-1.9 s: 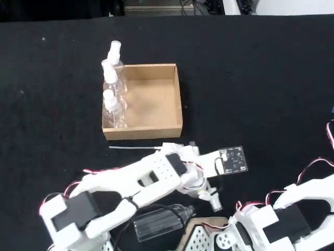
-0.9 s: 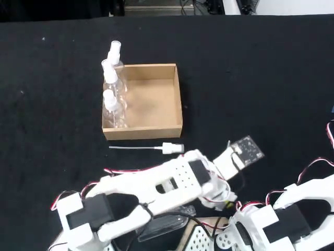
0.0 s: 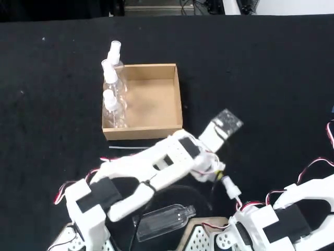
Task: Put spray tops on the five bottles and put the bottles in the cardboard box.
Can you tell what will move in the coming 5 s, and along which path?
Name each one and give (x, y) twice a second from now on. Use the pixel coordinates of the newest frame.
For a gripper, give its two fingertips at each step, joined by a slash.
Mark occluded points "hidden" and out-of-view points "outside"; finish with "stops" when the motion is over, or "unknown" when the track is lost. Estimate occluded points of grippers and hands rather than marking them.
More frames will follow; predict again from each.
white spray top with tube: (235, 196) (235, 196) (235, 196) (235, 196) (230, 196) (218, 196) (210, 186) (206, 180) (204, 181) (203, 173) (201, 162)
left gripper: (210, 170)/(217, 176) (214, 170)/(229, 177) (217, 179)/(235, 183) (220, 186)/(239, 189) (218, 186)/(236, 188) (210, 182)/(222, 184) (204, 172)/(215, 175) (200, 165)/(218, 168) (200, 167)/(213, 169) (199, 159)/(212, 161) (199, 148)/(211, 151)

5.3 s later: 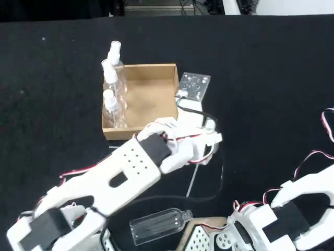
white spray top with tube: (200, 156) (196, 132) (150, 92) (99, 71) (116, 60) (133, 48) (146, 40) (154, 40) (160, 44) (162, 54) (157, 86)
clear plastic bottle: hidden hidden hidden (219, 87) (196, 96) (173, 106) (163, 110) stops
left gripper: (198, 142)/(211, 145) (195, 114)/(214, 119) (144, 74)/(166, 79) (88, 55)/(111, 53) (106, 42)/(130, 43) (123, 28)/(148, 32) (136, 19)/(161, 24) (145, 19)/(170, 24) (153, 23)/(177, 29) (157, 33)/(180, 40) (148, 68)/(171, 74)
right gripper: outside outside outside (203, 79)/(233, 74) (180, 91)/(207, 84) (156, 104)/(182, 93) (147, 109)/(172, 97) stops

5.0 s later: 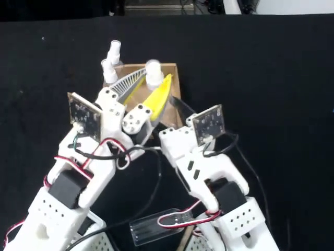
white spray top with tube: (157, 86) (157, 91) (161, 79) (164, 62) (168, 45) (165, 53) (161, 61) (158, 70) (158, 68) (182, 45) (262, 48)
clear plastic bottle: (163, 110) (163, 112) (165, 99) (166, 83) (168, 67) (165, 73) (162, 80) (160, 86) (160, 85) (181, 63) (258, 69)
left gripper: (148, 68)/(171, 74) (92, 46)/(106, 47) (71, 64)/(82, 63) (59, 93)/(68, 91) (47, 121)/(55, 118) stops
right gripper: (147, 109)/(171, 96) (147, 110)/(172, 98) (148, 96)/(174, 86) (150, 79)/(176, 71) (152, 62)/(178, 56) (150, 67)/(175, 62) (149, 73)/(172, 67) (147, 79)/(168, 72) (147, 78)/(168, 72) (169, 55)/(197, 51) (244, 58)/(270, 63)

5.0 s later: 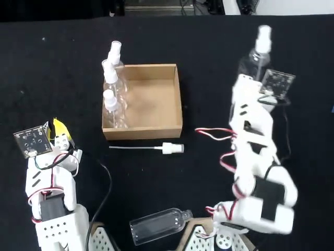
white spray top with tube: (262, 48) (297, 78) (293, 89) (293, 89) (298, 88) (301, 87) stops
clear plastic bottle: (258, 69) (291, 95) (287, 104) (287, 104) (291, 103) (293, 102) (293, 104) (294, 101) stops
right gripper: (244, 58)/(270, 63) (279, 80)/(305, 89) (276, 88)/(300, 99) (276, 88)/(300, 99) (279, 87)/(304, 99) (281, 87)/(306, 99) (280, 89)/(305, 101) (283, 85)/(307, 97) (283, 85)/(307, 97) (282, 87)/(310, 101) (283, 86)/(313, 103)

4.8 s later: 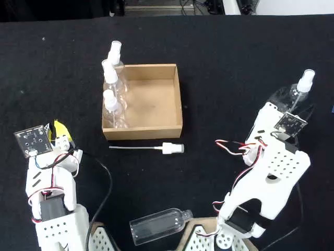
white spray top with tube: (302, 89) (301, 87) (300, 84) (291, 78) (254, 57) (211, 45) (187, 47) (177, 51) (173, 60) (170, 68) (167, 70)
clear plastic bottle: (295, 102) (295, 101) (294, 99) (287, 94) (251, 75) (210, 64) (186, 66) (175, 69) (172, 76) (169, 83) (167, 85)
right gripper: (283, 87)/(314, 105) (283, 84)/(313, 100) (284, 81)/(311, 96) (277, 75)/(303, 87) (238, 56)/(267, 61) (195, 46)/(224, 45) (172, 49)/(198, 48) (161, 53)/(186, 52) (159, 62)/(182, 61) (157, 69)/(178, 67) (155, 71)/(176, 67)

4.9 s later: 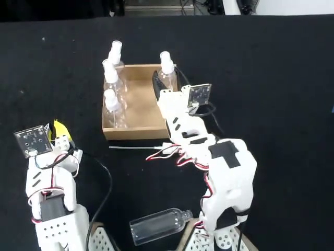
left gripper: (49, 123)/(55, 120) (49, 123)/(55, 120) (49, 123)/(55, 120) (49, 123)/(55, 120) (49, 123)/(55, 120) (49, 124)/(56, 121) (49, 125)/(56, 121) (50, 125)/(56, 122) (54, 135)/(61, 132) (65, 142)/(72, 141) (71, 148)/(77, 148)
right gripper: (156, 71)/(176, 67) (152, 72)/(175, 67) (152, 72)/(175, 67) (151, 74)/(177, 68) (148, 77)/(179, 70) (170, 76)/(193, 71) (191, 75)/(206, 72) (212, 73)/(220, 73) (213, 103)/(222, 102) (222, 124)/(231, 123) (222, 151)/(228, 147)

